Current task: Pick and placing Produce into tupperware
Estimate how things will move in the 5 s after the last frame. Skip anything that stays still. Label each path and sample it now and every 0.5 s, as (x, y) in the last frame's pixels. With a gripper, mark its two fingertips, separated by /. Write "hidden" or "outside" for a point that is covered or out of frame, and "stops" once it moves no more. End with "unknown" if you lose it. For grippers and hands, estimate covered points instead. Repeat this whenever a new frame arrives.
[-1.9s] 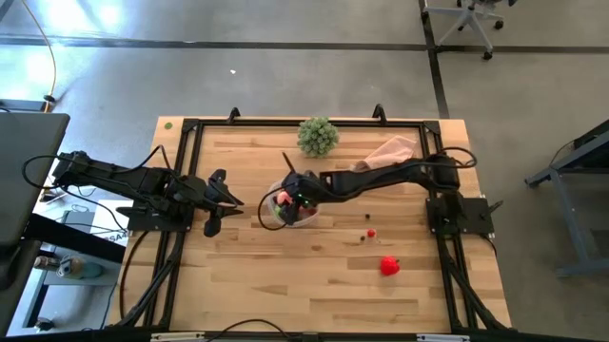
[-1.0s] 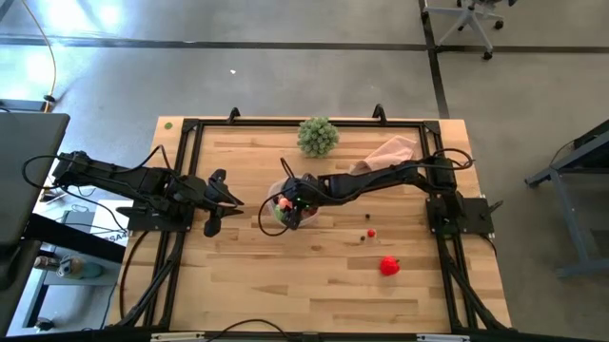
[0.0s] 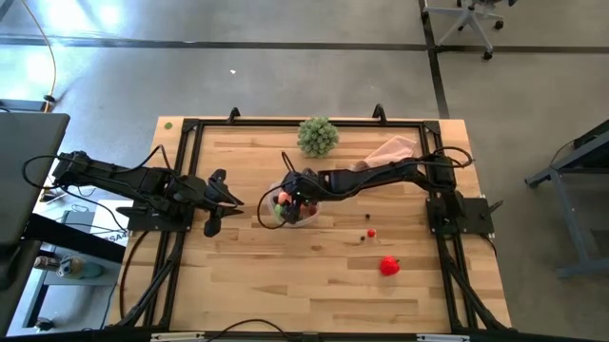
robot's right gripper: (281, 205)/(289, 193) (281, 212)/(288, 200) (280, 212)/(287, 200) (293, 211)/(299, 198) (344, 221)/(356, 207) (379, 268)/(388, 251) (391, 275)/(387, 256) (384, 279)/(382, 259) (388, 267)/(386, 248) (387, 268)/(391, 250) (389, 272)/(388, 253)

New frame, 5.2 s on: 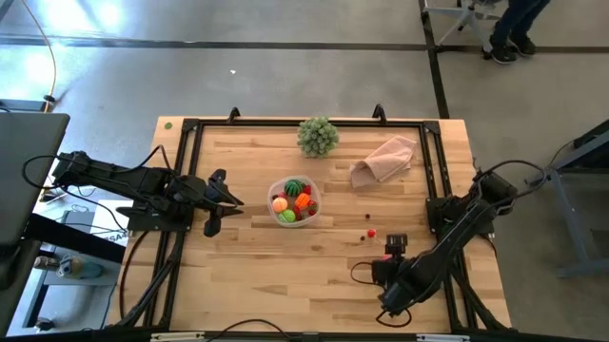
robot's right gripper: (388, 272)/(388, 254) (388, 278)/(389, 260) (387, 278)/(390, 261) (387, 280)/(391, 263) (380, 271)/(388, 256) (378, 258)/(391, 247) (400, 273)/(416, 267) (397, 277)/(413, 270) (394, 273)/(410, 267) stops

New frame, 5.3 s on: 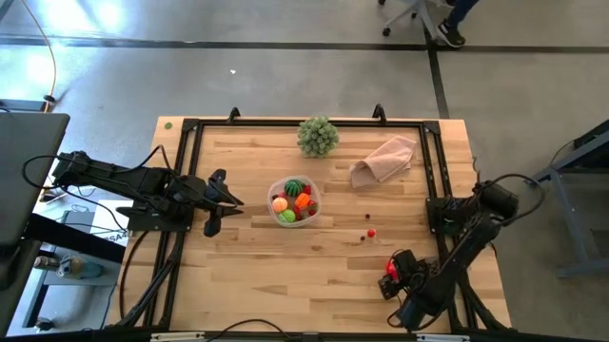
large red toy fruit: (395, 268) (395, 268) (394, 269) (394, 269) (394, 269) (386, 268) (362, 252) (310, 214) (286, 203) stops
robot's right gripper: (389, 276)/(410, 268) (385, 277)/(405, 268) (384, 276)/(402, 267) (385, 275)/(400, 268) (385, 275)/(399, 268) (380, 274)/(393, 266) (354, 261)/(365, 249) (305, 221)/(315, 207) (283, 213)/(290, 200) (284, 213)/(290, 200) (286, 209)/(294, 195)

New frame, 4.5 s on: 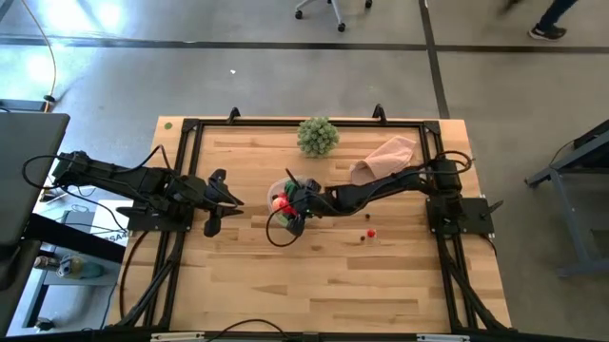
robot's right gripper: (284, 213)/(290, 200) (286, 209)/(294, 195) (283, 209)/(293, 192) (305, 207)/(319, 189) (342, 231)/(356, 218) (359, 233)/(372, 224) (366, 240)/(379, 232) (364, 236)/(377, 229) (365, 236)/(376, 229) stops

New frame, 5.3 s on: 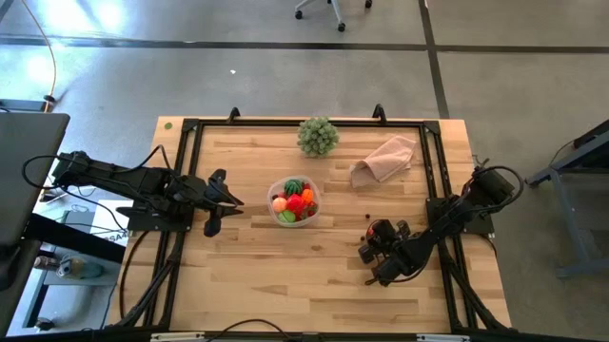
small red berry: (371, 233) (371, 233) (349, 220) (327, 207) (305, 195) (305, 198) (305, 200) hidden hidden hidden hidden
robot's right gripper: (367, 235)/(372, 232) (367, 235)/(371, 233) (356, 232)/(360, 229) (321, 206)/(325, 202) (305, 202)/(309, 199) (306, 208)/(309, 205) (306, 209)/(311, 204) (305, 208)/(310, 202) (324, 218)/(330, 212) (368, 245)/(372, 238) (369, 253)/(370, 244)

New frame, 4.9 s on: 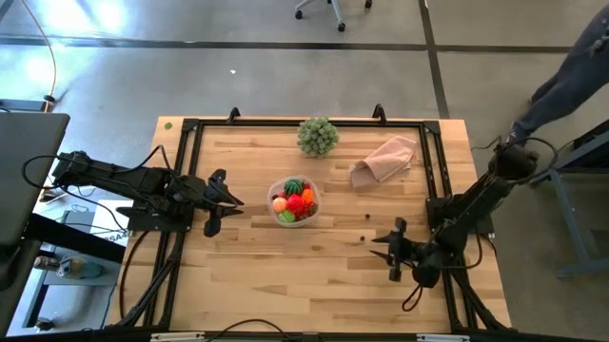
robot's right gripper: (370, 251)/(371, 243) (367, 248)/(369, 240) (361, 244)/(364, 237) (359, 242)/(362, 235) (360, 243)/(362, 237) (361, 243)/(363, 237) (362, 242)/(364, 238) (362, 242)/(363, 238) (361, 242)/(363, 238) stops

